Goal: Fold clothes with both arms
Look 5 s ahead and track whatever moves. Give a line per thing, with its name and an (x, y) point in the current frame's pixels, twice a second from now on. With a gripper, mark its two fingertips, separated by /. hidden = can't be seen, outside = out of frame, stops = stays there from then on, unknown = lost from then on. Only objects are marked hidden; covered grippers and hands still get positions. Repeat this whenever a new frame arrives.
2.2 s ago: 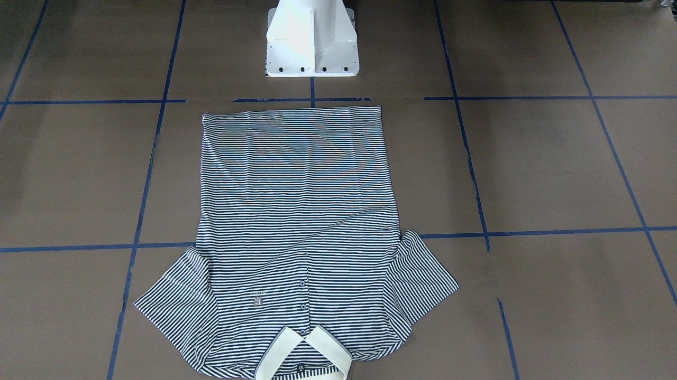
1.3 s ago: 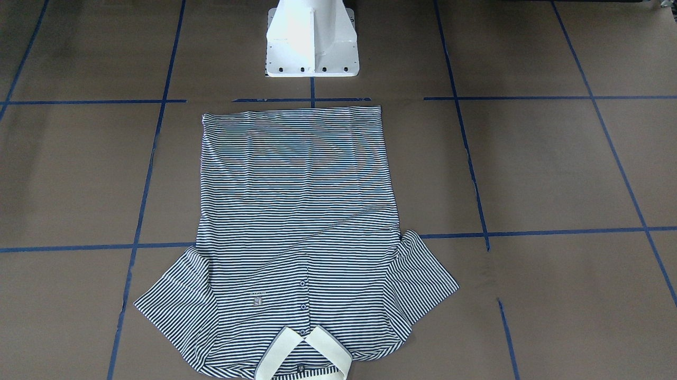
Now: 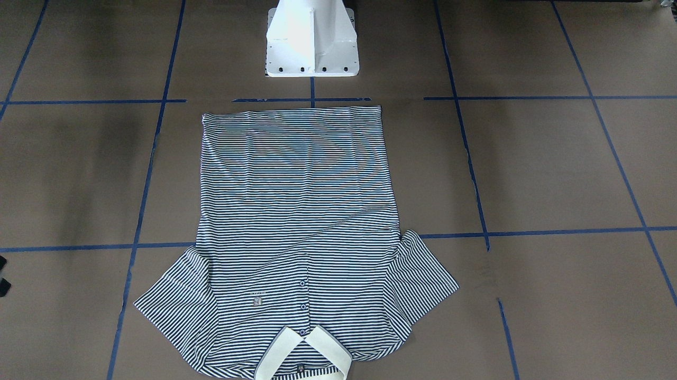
robot's right gripper: (5, 293)/outside (119, 317)/(77, 320) (151, 311)/(118, 314) (157, 305)/(127, 308) (156, 305)/(128, 307) (156, 304)/(129, 306) (157, 304)/(131, 305) (147, 305)/(145, 305) (158, 305)/(158, 305) (212, 301)/(212, 301) (247, 296)/(247, 296)

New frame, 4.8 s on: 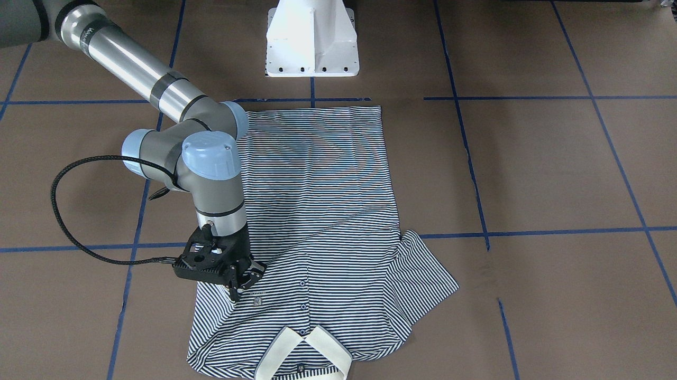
robot's left gripper: outside outside outside outside/(649, 209) (605, 252)/(560, 231) (524, 269)/(484, 265) (478, 275)/(442, 276) (467, 282)/(432, 281) (467, 286)/(435, 284) (472, 291)/(446, 291) (472, 294)/(449, 294)
robot's right gripper: (237, 299)/(237, 299) (253, 295)/(245, 294) (255, 301)/(217, 298) (170, 307)/(115, 312) (28, 302)/outside outside outside stops

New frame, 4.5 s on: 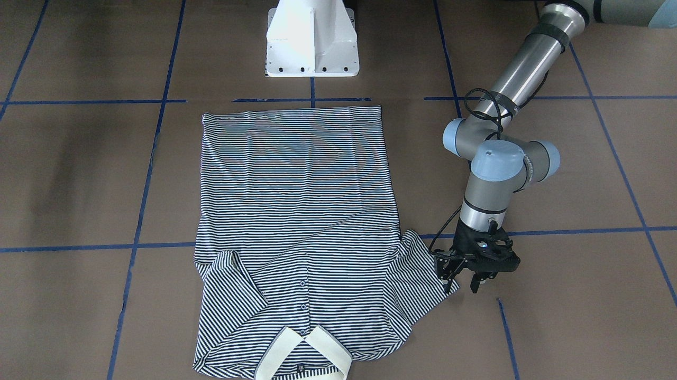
robot's left gripper: (472, 291)/(445, 291) (472, 294)/(449, 294) (468, 294)/(446, 294) (467, 294)/(445, 294) (464, 294)/(444, 294) (462, 293)/(443, 293) (460, 292)/(442, 292) (445, 291)/(444, 291) (412, 293)/(411, 293) (366, 284)/(365, 284) (362, 284)/(360, 284)

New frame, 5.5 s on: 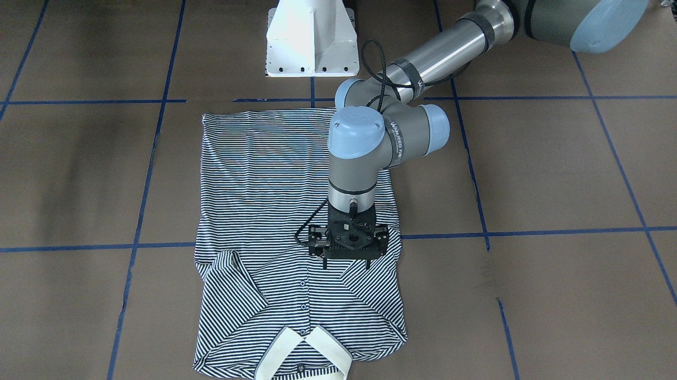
robot's left gripper: (364, 268)/(330, 267) (386, 220)/(343, 212) (398, 160)/(359, 149) (384, 122)/(352, 116) (381, 114)/(365, 113) (382, 113)/(367, 113) (381, 113)/(367, 113) (375, 113)/(374, 113) stops
robot's right gripper: outside (76, 223)/(28, 230) (166, 141)/(128, 141) (194, 108)/(163, 109) (197, 102)/(168, 104) (198, 102)/(168, 104) (198, 102)/(168, 104) (198, 102)/(168, 104) (205, 105)/(178, 105) (216, 123)/(194, 121) (219, 123)/(198, 121)

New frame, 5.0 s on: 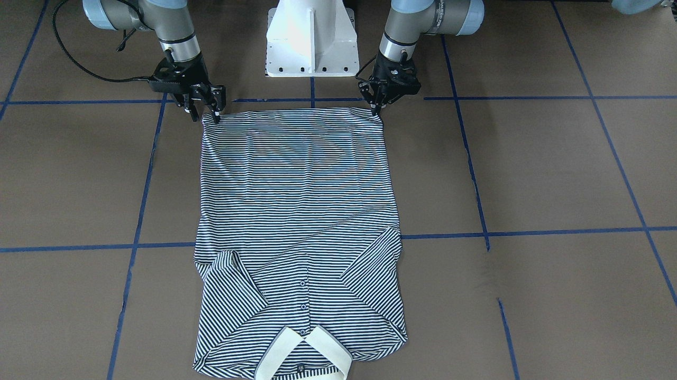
striped polo shirt with white collar: (299, 243) (299, 243) (299, 243) (298, 195) (297, 165) (299, 189) (302, 212) (304, 227) stops
robot's left gripper: (374, 115)/(374, 115) (374, 115)/(373, 115) (373, 113)/(372, 113) (379, 66)/(378, 66) (387, 23)/(386, 23) (397, 81)/(396, 81) (404, 153)/(403, 153) (408, 216)/(407, 216) (412, 253)/(411, 253) (414, 257)/(413, 257) (425, 246)/(402, 244)
robot's right gripper: (219, 123)/(198, 121) (216, 122)/(204, 121) (211, 120)/(210, 120) (199, 80)/(198, 80) (184, 30)/(184, 30) (197, 71)/(196, 71) (185, 135)/(185, 135) (195, 217)/(194, 217) (206, 268)/(205, 268) (203, 275)/(202, 275) (205, 279)/(187, 275)

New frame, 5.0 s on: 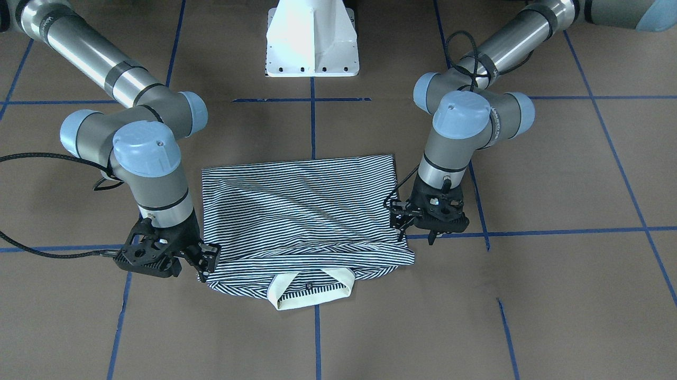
striped polo shirt with white collar: (304, 227) (304, 227) (304, 227) (304, 227) (305, 227) (306, 227) (335, 233) (361, 242) (373, 256) (385, 269) (391, 275)
robot's left gripper: (427, 243)/(401, 240) (427, 192)/(391, 187) (405, 170)/(384, 167) (396, 164)/(379, 162) (388, 162)/(383, 162) (392, 164)/(391, 164) (442, 203)/(442, 203) (481, 265)/(480, 265) (498, 331)/(498, 331) (537, 345)/(514, 342) (562, 340)/(511, 330)
robot's right gripper: (204, 279)/(183, 274) (199, 272)/(156, 266) (198, 272)/(155, 266) (198, 272)/(155, 266) (198, 272)/(155, 266) (198, 272)/(155, 267) (199, 272)/(156, 266) (200, 271)/(157, 266) (201, 272)/(158, 267) (223, 273)/(181, 266) (284, 282)/(256, 273)

